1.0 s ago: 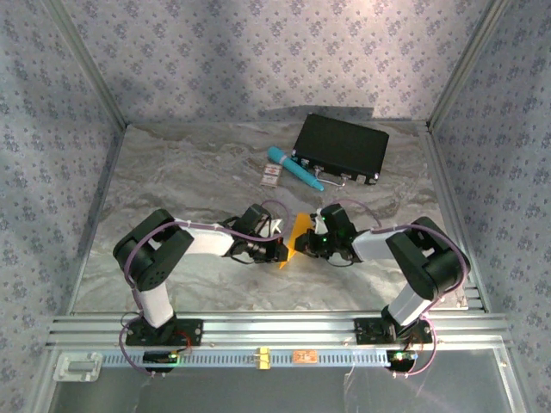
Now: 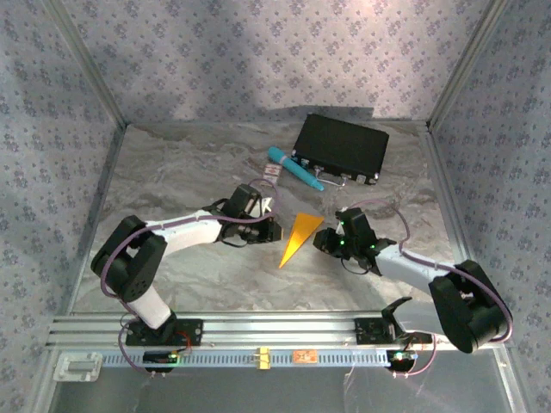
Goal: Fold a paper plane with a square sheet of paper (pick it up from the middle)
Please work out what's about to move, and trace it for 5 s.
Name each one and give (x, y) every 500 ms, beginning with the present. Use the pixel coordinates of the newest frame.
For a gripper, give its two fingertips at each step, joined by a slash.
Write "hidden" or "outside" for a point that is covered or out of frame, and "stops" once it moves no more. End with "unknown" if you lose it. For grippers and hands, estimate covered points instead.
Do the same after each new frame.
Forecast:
orange folded paper: (300, 234) (299, 234) (299, 235) (299, 235) (301, 234) (302, 235) (288, 230) (269, 224) (269, 226) stops
robot's left gripper: (279, 238)/(282, 238) (278, 242)/(281, 242) (284, 245)/(287, 244) (286, 247)/(290, 246) (289, 249)/(295, 248) (294, 250)/(297, 250) (284, 242)/(285, 242) (266, 240)/(266, 240) (266, 243)/(266, 243) stops
robot's right gripper: (315, 240)/(320, 242) (305, 244)/(309, 245) (304, 244)/(308, 246) (302, 242)/(306, 244) (305, 244)/(309, 246) (304, 244)/(308, 246) (309, 240)/(314, 242) stops

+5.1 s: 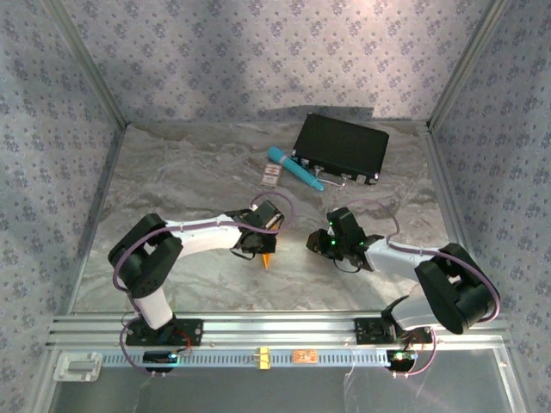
robot's left gripper: (265, 246)/(267, 246) (265, 246)/(269, 246) (266, 244)/(271, 245) (268, 246)/(273, 246) (267, 246)/(274, 246) (265, 245)/(275, 247) (264, 246)/(275, 247) (262, 245)/(275, 245) (251, 227)/(271, 227) (158, 207)/(189, 197) (143, 204)/(174, 197)
robot's right gripper: (309, 243)/(314, 245) (309, 243)/(314, 245) (309, 243)/(314, 245) (309, 243)/(314, 245) (309, 242)/(315, 244) (314, 236)/(320, 238) (316, 237)/(322, 239) (327, 234)/(335, 236) (353, 206)/(382, 215) (385, 208)/(415, 215) (364, 201)/(393, 201)

